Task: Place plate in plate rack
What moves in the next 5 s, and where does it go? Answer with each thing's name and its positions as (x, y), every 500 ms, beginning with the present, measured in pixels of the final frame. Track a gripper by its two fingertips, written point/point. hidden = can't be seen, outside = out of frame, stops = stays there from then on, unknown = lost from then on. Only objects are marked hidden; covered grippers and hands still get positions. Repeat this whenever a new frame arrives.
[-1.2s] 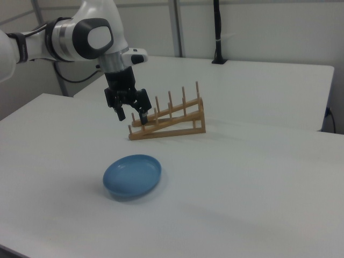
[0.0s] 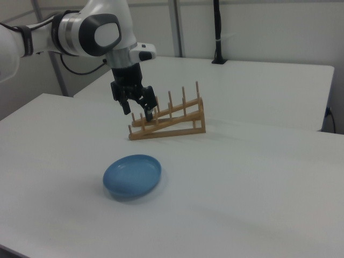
blue plate: (132, 176) (132, 176) (132, 176) (132, 176) (132, 176) (132, 176) (133, 166) (136, 137) (165, 104) (187, 79) (189, 70)
gripper: (150, 120)/(129, 114) (167, 96)/(146, 94) (172, 147)/(151, 138) (176, 166)/(155, 161) (169, 179)/(154, 176) (162, 183)/(154, 181) (160, 179)/(157, 178) (161, 138)/(160, 138) (188, 85)/(187, 85) (204, 62)/(203, 63) (197, 60)/(196, 60)

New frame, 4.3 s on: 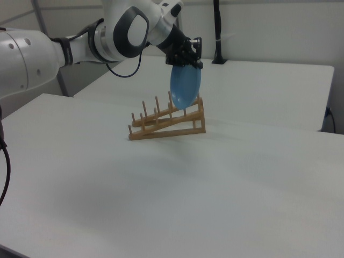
blue plate: (186, 82) (188, 73) (191, 64) (192, 70) (192, 78) (191, 83) (189, 89) stops
gripper: (202, 66)/(200, 67) (200, 62)/(199, 62) (195, 56)/(194, 56) (198, 66)/(197, 66) (196, 70)/(195, 70) (192, 74)/(191, 74) (193, 80)/(192, 81) (198, 78)/(189, 83) (169, 64)/(157, 62) (136, 100)/(120, 93) (123, 110)/(103, 103)

